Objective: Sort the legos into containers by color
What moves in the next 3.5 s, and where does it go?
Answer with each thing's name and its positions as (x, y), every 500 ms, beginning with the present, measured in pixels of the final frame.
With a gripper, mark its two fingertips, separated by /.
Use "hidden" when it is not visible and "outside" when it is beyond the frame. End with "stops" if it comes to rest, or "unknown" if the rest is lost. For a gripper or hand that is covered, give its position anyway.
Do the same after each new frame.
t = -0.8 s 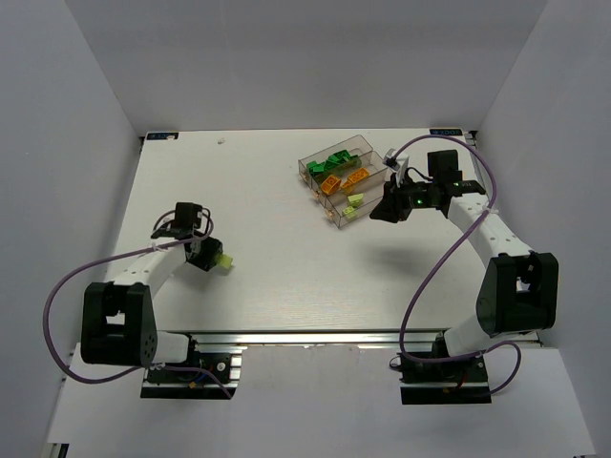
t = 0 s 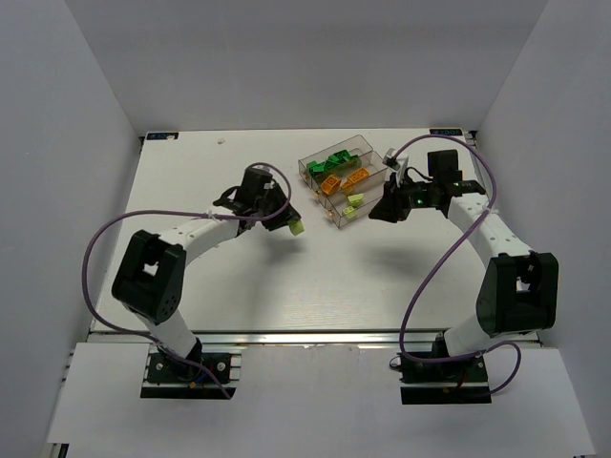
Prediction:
lime green lego brick: (296, 226) (323, 211) (335, 201) stops
robot's left gripper: (290, 221)/(299, 216) (319, 205)/(329, 202) (333, 192)/(343, 190) (344, 187)/(354, 186) (335, 189)/(360, 188) (311, 188)/(339, 187) (269, 212)/(297, 206) (249, 210)/(276, 201)
robot's right gripper: (369, 215)/(372, 211) (369, 215)/(372, 211) (369, 215)/(372, 211) (371, 215)/(374, 211) (372, 214)/(375, 210) (374, 213)/(379, 206) (375, 209)/(391, 192) (384, 193)/(405, 179)

